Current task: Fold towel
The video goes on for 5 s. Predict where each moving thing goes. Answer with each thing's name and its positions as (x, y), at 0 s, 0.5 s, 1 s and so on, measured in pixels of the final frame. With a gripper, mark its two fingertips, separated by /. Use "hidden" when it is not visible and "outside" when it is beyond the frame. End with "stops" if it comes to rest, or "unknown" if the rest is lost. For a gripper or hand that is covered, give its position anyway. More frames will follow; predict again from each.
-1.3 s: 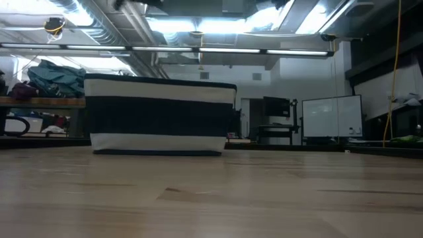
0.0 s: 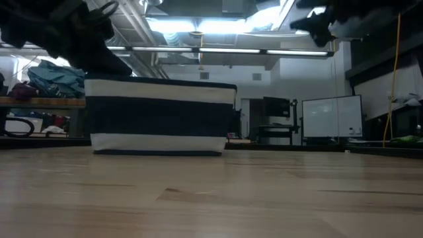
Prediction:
navy and white striped basket: (159, 116) (164, 116) (171, 116) stops
robot's left gripper: (132, 73)/(132, 73) (130, 63)/(130, 63) (117, 73)/(117, 73) (117, 76)/(117, 76) (116, 78)/(116, 78) (116, 67)/(116, 67) (105, 60)/(105, 60) (103, 55)/(103, 55) stops
robot's right gripper: (298, 3)/(291, 24) (295, 42)/(288, 60) (301, 84)/(299, 99) (319, 121)/(318, 133) (320, 131)/(321, 140) (321, 118)/(321, 128) (321, 86)/(318, 100) (325, 65)/(320, 81) (330, 49)/(324, 67) (332, 47)/(325, 65) (331, 58)/(326, 75)

